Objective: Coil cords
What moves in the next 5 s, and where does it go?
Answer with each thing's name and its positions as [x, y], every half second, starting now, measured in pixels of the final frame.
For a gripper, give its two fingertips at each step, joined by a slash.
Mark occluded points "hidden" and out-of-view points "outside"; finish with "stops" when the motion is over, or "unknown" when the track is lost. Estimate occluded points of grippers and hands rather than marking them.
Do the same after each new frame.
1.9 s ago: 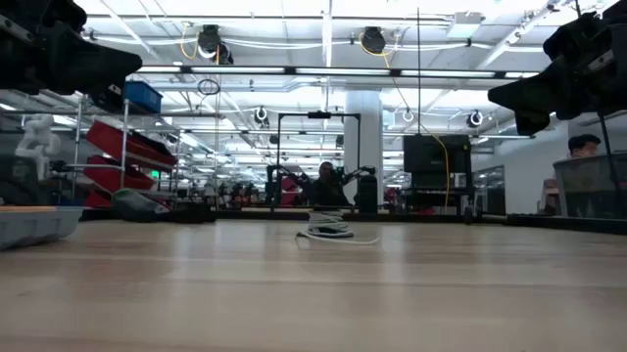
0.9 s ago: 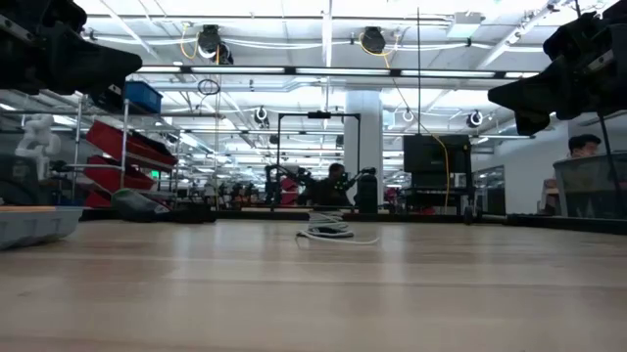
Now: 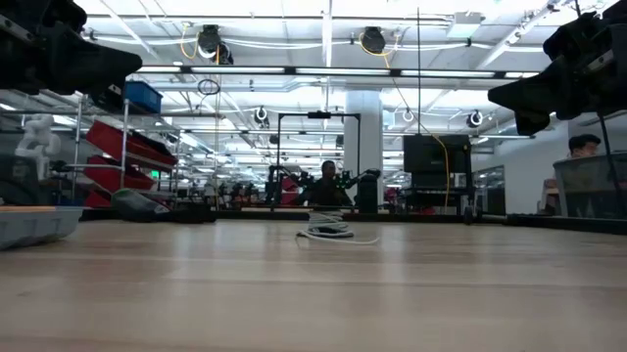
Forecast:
left gripper: [141, 60]/[139, 65] [141, 60]/[139, 65] [141, 60]/[139, 65] [141, 60]/[139, 65] [141, 60]/[139, 65] [141, 60]/[139, 65] [143, 60]/[141, 65] [142, 60]/[140, 65] [140, 29]/[138, 34] [143, 0]/[141, 0] outside
right gripper: [489, 92]/[490, 99] [489, 92]/[490, 99] [489, 92]/[490, 99] [489, 92]/[490, 99] [489, 92]/[490, 99] [489, 87]/[490, 94] [486, 15]/[487, 16] outside [421, 22]/[423, 30] [419, 52]/[421, 60] [430, 62]/[432, 69]

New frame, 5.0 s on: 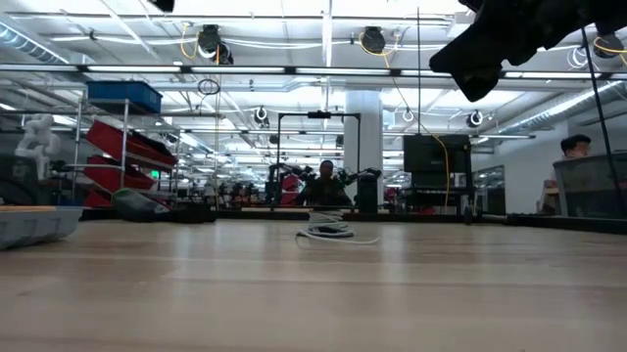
white cord: [330, 228] [330, 228] [330, 228] [330, 228] [330, 228] [330, 228] [330, 228] [328, 228] [326, 227] [315, 221] [310, 218]
left gripper: outside [231, 9]/[229, 16] [250, 83]/[246, 91] [254, 82]/[250, 90] [256, 80]/[252, 90] [257, 79]/[253, 89] [257, 79]/[253, 88] [258, 78]/[254, 88] [262, 73]/[258, 83] [263, 72]/[259, 82] [267, 112]/[264, 120]
right gripper: [430, 62]/[432, 69] [422, 109]/[426, 115] [376, 137]/[389, 149] [348, 168]/[358, 189] [338, 182]/[345, 210] [339, 185]/[344, 217] [340, 186]/[343, 217] [340, 190]/[343, 215] [341, 199]/[343, 211] [339, 203]/[341, 209] [336, 202]/[339, 208]

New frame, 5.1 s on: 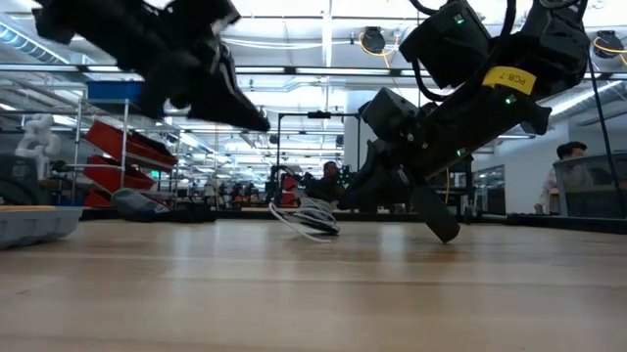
black spool: [317, 213] [317, 207] [317, 204] [317, 204] [317, 204] [317, 204] [319, 206] [323, 205] [327, 203] [329, 92] [315, 36]
white cord: [310, 217] [307, 213] [306, 211] [305, 211] [305, 211] [305, 211] [307, 212] [311, 211] [315, 210] [346, 103] [340, 62]
left gripper: [268, 122]/[265, 130] [287, 132]/[284, 140] [293, 149]/[289, 157] [296, 166]/[293, 174] [302, 175]/[297, 183] [302, 181]/[297, 189] [305, 187]/[300, 196] [309, 187]/[304, 197] [312, 182]/[309, 194] [309, 83]/[306, 93] [294, 31]/[291, 43]
right gripper: [336, 201]/[339, 207] [341, 189]/[345, 196] [343, 184]/[347, 192] [343, 184]/[347, 192] [342, 184]/[346, 192] [342, 184]/[346, 192] [342, 184]/[346, 192] [347, 182]/[351, 190] [357, 179]/[360, 187] [379, 113]/[384, 123] [362, 105]/[367, 115]

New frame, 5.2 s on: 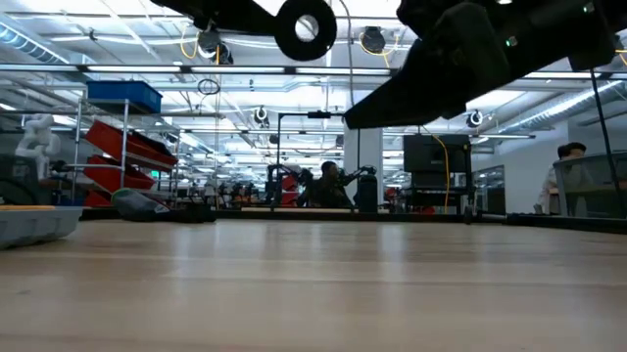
black spool: [306, 28] [303, 31] [303, 31] [300, 36] [299, 41] [302, 30] [301, 14] [290, 1] [277, 1] stops
white cord: [328, 64] [320, 68] [323, 68] [321, 62] [305, 43] [301, 65] [308, 104] [324, 121] [348, 107] [336, 129] [325, 142]
left gripper: [285, 22]/[282, 36] [283, 24]/[280, 38] [283, 24]/[280, 38] [280, 31]/[277, 43] [280, 36]/[277, 47] [282, 25]/[279, 36] [281, 9]/[278, 18] [272, 0]/[269, 0] [261, 0]/[258, 0] stops
right gripper: [344, 116]/[349, 127] [353, 87]/[356, 102] [334, 55]/[342, 75] [333, 48]/[337, 58] [316, 5]/[320, 9] [299, 55]/[303, 59] [303, 133]/[307, 140] [340, 158]/[345, 165] [367, 114]/[373, 123] [324, 56]/[330, 75] [286, 42]/[295, 66]

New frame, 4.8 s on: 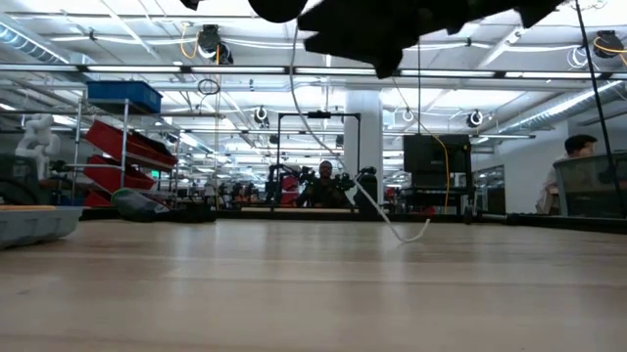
white cord: [328, 142] [321, 142] [319, 142] [326, 130] [333, 117] [337, 107] [333, 103] [326, 97] [350, 113] [377, 127] [371, 115]
left gripper: [261, 0]/[258, 0] [261, 0]/[258, 0] [261, 0]/[258, 0] [258, 0]/[256, 5] [256, 1]/[253, 9] [255, 2]/[252, 13] [254, 6]/[251, 17] [260, 3]/[257, 7] [264, 0]/[261, 0] stops
right gripper: [298, 21]/[305, 46] [267, 75]/[280, 95] [282, 71]/[287, 80] [297, 54]/[301, 62] [311, 36]/[315, 45] [321, 19]/[325, 26] [313, 5]/[317, 7] [320, 63]/[325, 68] [356, 129]/[361, 135] [390, 142]/[395, 148] [356, 55]/[359, 73]

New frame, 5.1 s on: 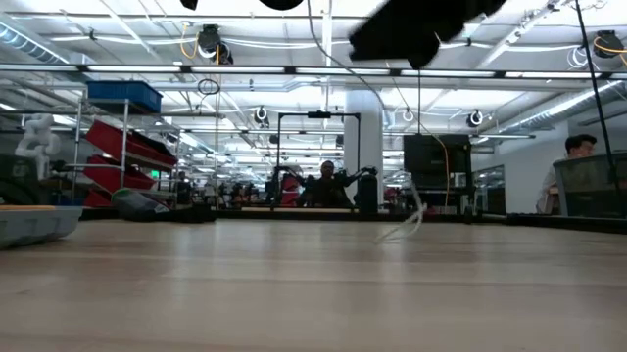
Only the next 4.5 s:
black spool: [281, 0] [281, 0] [281, 0] [281, 0] [280, 0] [277, 1] [285, 4] [298, 7] [294, 9] [285, 4]
white cord: [370, 112] [338, 152] [339, 152] [339, 152] [338, 152] [346, 146] [336, 134] [297, 132] [281, 146] [299, 157]
left gripper: [264, 0]/[261, 0] [264, 0]/[261, 0] [264, 0]/[261, 0] [264, 0]/[261, 0] [262, 0]/[259, 0] [260, 0]/[257, 2] [266, 0]/[263, 8] [277, 1]/[274, 13] [274, 3]/[271, 15] outside
right gripper: [350, 38]/[352, 58] [301, 0]/[310, 18] [293, 26]/[302, 40] [299, 30]/[311, 43] [297, 58]/[305, 67] [320, 51]/[323, 59] [336, 15]/[340, 19] [310, 0]/[313, 0] [284, 2]/[288, 7] [294, 63]/[298, 72]

